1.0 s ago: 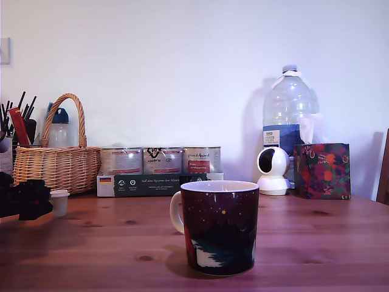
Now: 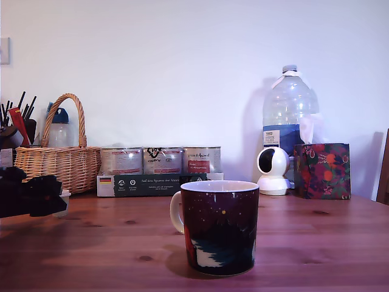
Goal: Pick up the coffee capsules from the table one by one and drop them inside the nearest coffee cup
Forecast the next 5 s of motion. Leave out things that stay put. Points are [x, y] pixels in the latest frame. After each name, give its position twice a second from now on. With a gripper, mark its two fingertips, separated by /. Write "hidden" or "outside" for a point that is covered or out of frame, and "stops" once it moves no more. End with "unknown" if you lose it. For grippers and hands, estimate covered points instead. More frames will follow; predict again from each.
white coffee capsule: [60, 203] [61, 203] [61, 203] [61, 203] [62, 203] [80, 177] [99, 152] [119, 136] [140, 126] [161, 116] [157, 120]
gripper: [46, 209]/[69, 207] [56, 198]/[78, 196] [57, 201]/[78, 199] [57, 207]/[75, 205] [63, 206]/[74, 205] [73, 183]/[83, 182] [97, 161]/[106, 159] [118, 146]/[128, 143] [134, 119]/[144, 113] [160, 127]/[170, 121] [160, 133]/[170, 127]

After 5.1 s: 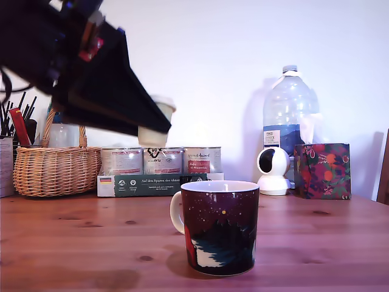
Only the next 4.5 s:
white coffee capsule: [156, 121] [174, 116] [193, 118] [211, 149] [215, 168] [215, 171] hidden hidden hidden hidden
gripper: [157, 137]/[167, 131] [174, 137]/[185, 131] [196, 149]/[206, 147] [215, 153]/[227, 151] [211, 179]/[222, 179] [210, 184]/[221, 185] [205, 184]/[222, 185] [200, 181]/[235, 185] [222, 121]/[240, 115] [203, 98]/[204, 98]

